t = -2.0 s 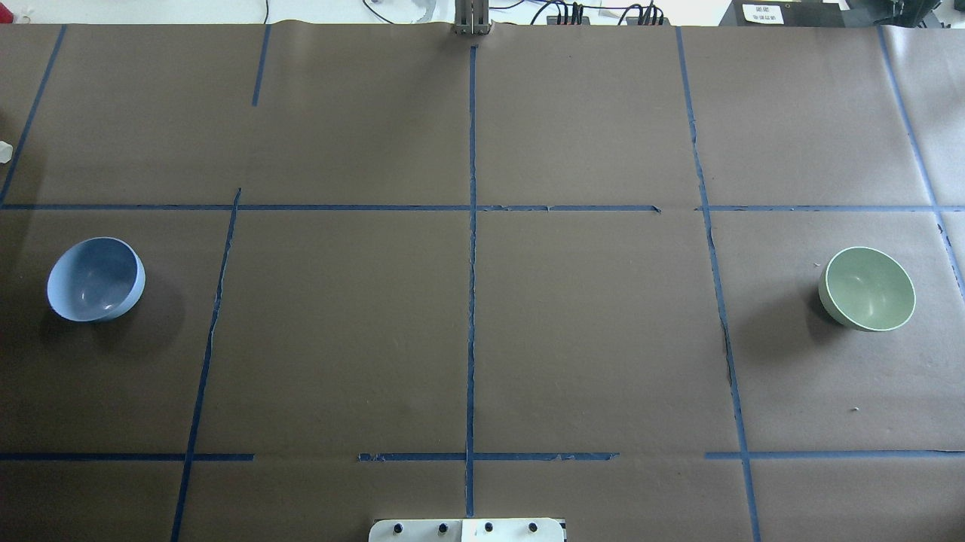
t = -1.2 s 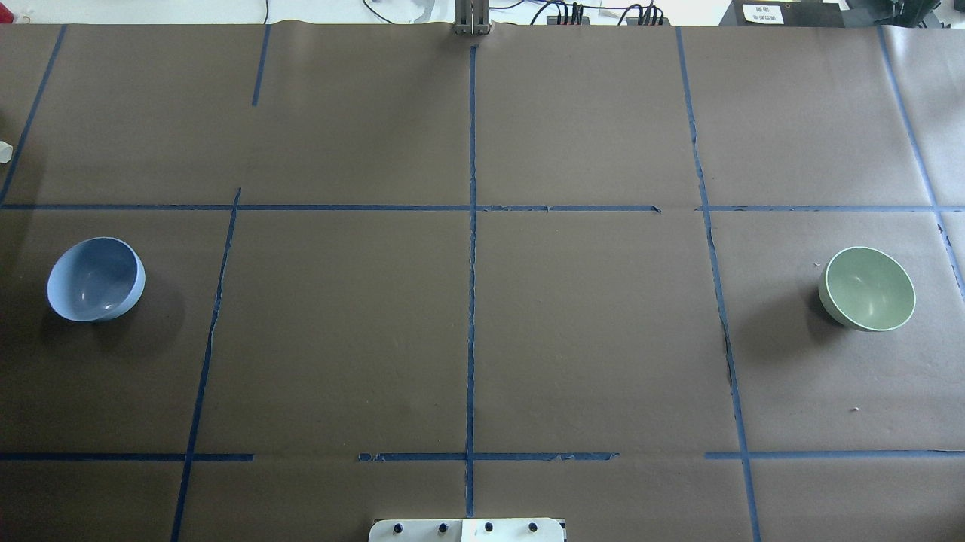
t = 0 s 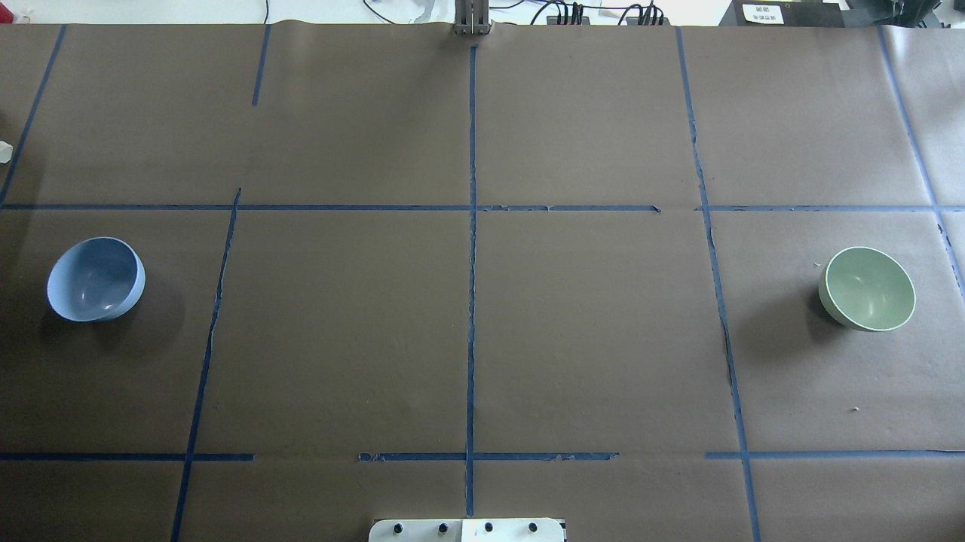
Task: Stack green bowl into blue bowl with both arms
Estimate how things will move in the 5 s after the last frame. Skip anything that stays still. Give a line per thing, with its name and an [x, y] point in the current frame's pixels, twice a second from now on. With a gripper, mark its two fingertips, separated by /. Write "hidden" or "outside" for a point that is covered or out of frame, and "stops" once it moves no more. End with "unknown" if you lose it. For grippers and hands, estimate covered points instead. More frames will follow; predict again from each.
blue bowl: [96, 279] [96, 279] [96, 279] [96, 279] [96, 279] [97, 279] [99, 279] [118, 265] [215, 243] [366, 228] [445, 250]
robot's left gripper: outside outside outside outside outside/[46, 246] [39, 275]/[86, 272] [47, 283]/[80, 281] [77, 278]/[79, 278] [158, 230]/[161, 229] [327, 233]/[329, 232] [418, 270]/[421, 270]

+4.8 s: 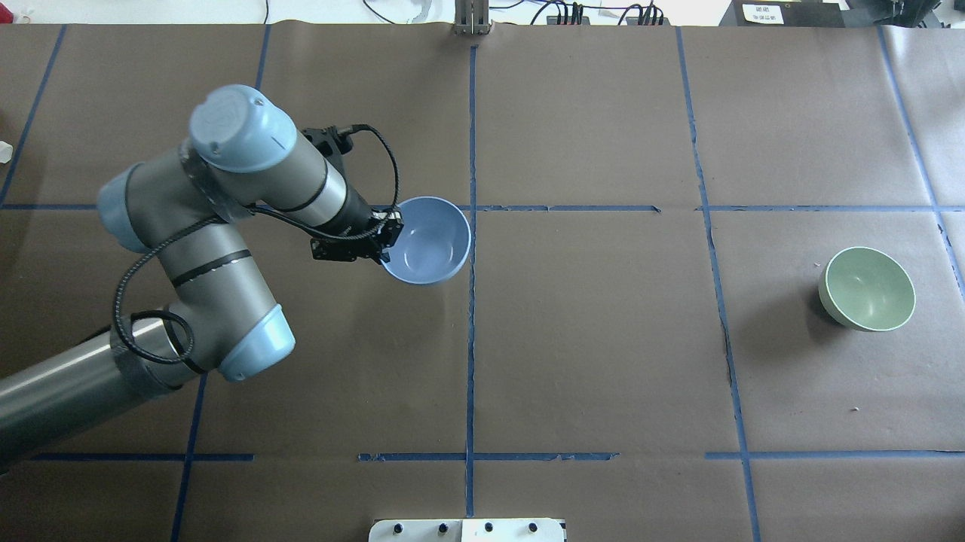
blue bowl: [425, 239] [466, 260] [471, 265] stops
green bowl: [867, 289] [867, 289] [867, 289] [867, 289] [867, 289] [867, 289] [867, 289] [867, 289] [847, 262] [742, 211] [636, 175]
robot's left gripper: [383, 257]/[386, 257] [429, 276]/[432, 276] [415, 278]/[443, 269] [352, 243]/[414, 227] [254, 234]/[322, 224] [210, 224]/[280, 217] [177, 219]/[248, 215] [125, 210]/[195, 209] [96, 208]/[165, 213] outside/[44, 231] outside
robot's right gripper: outside outside outside outside outside [906, 278]/[952, 288] [876, 287]/[921, 295] [875, 286]/[900, 292] [870, 273]/[872, 274] [802, 229]/[804, 230] [652, 185]/[655, 185]

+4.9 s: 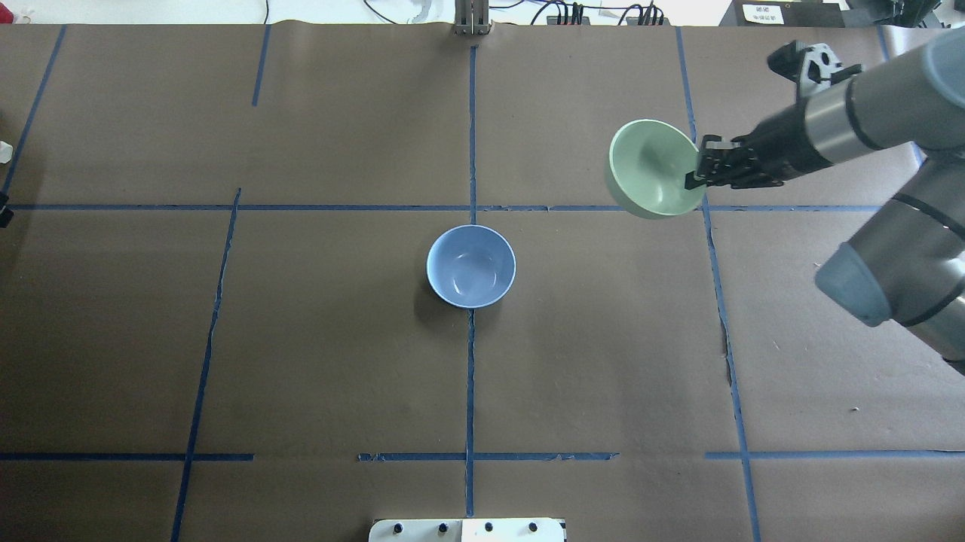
green bowl: [654, 169] [567, 201] [479, 233] [475, 246] [471, 258] stops
robot's left gripper: outside/[3, 219] outside outside outside outside outside outside outside outside outside outside
robot's right gripper: [684, 186]/[687, 186] [564, 218]/[566, 219] [519, 245]/[521, 245] [505, 243]/[507, 243] [500, 242]/[510, 245] [499, 220]/[547, 239] [602, 185]/[660, 196] [784, 179]/[839, 175] [960, 221]/outside outside outside

